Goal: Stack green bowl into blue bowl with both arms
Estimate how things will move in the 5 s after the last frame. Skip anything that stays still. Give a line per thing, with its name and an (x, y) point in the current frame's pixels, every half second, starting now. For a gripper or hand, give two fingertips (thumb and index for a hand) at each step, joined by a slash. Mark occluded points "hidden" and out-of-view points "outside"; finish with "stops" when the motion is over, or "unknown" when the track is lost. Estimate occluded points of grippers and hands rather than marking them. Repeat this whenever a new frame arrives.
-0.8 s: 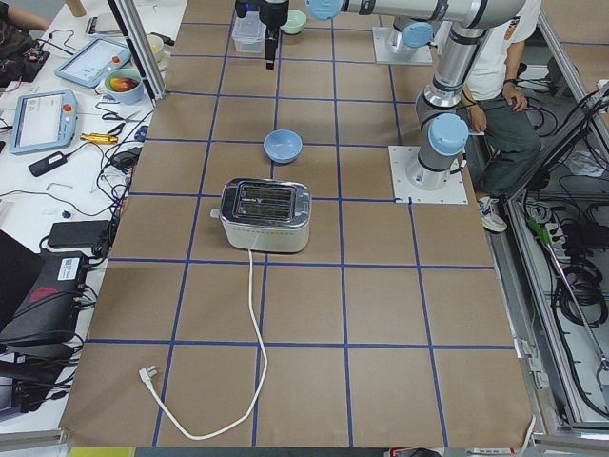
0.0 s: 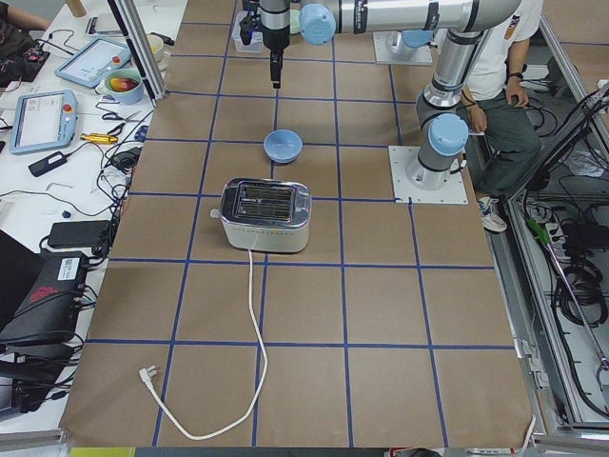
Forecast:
blue bowl: (283, 146) (283, 146) (282, 135) (282, 123) (282, 111) (279, 97) (277, 88) stops
green bowl: (291, 21) (291, 21) hidden hidden hidden hidden hidden hidden hidden (290, 16) (283, 36)
left gripper: (276, 89)/(276, 83) (287, 131)/(287, 125) (287, 126)/(287, 121) (285, 115)/(285, 111) (282, 103)/(282, 100) (280, 89)/(280, 87) (273, 78)/(273, 75) (259, 70)/(260, 66) (257, 66)/(258, 61) (261, 64)/(262, 59) (267, 69)/(268, 65)
right gripper: outside outside outside outside outside outside outside outside outside (290, 12)/(290, 10) (283, 31)/(283, 28)
human hand on the left: (484, 125)/(481, 132) (485, 126)/(482, 133) (486, 133)/(482, 141) (488, 142)/(481, 149) (491, 154)/(483, 161) (527, 219)/(514, 225) (549, 259)/(533, 265) outside outside outside outside
human hand on the right: (508, 103)/(517, 109) (506, 99)/(513, 104) (508, 105)/(512, 112) (510, 112)/(510, 122) (513, 119)/(509, 131) outside outside outside outside outside outside

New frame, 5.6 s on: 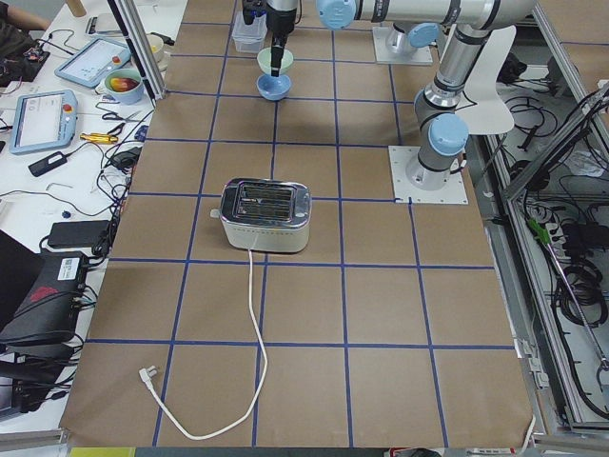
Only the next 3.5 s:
green bowl: (275, 61) (274, 68) (273, 76) stops
human hand on the right: outside outside outside outside outside (549, 302)/(543, 297) (570, 286)/(565, 281) (586, 273)/(582, 268)

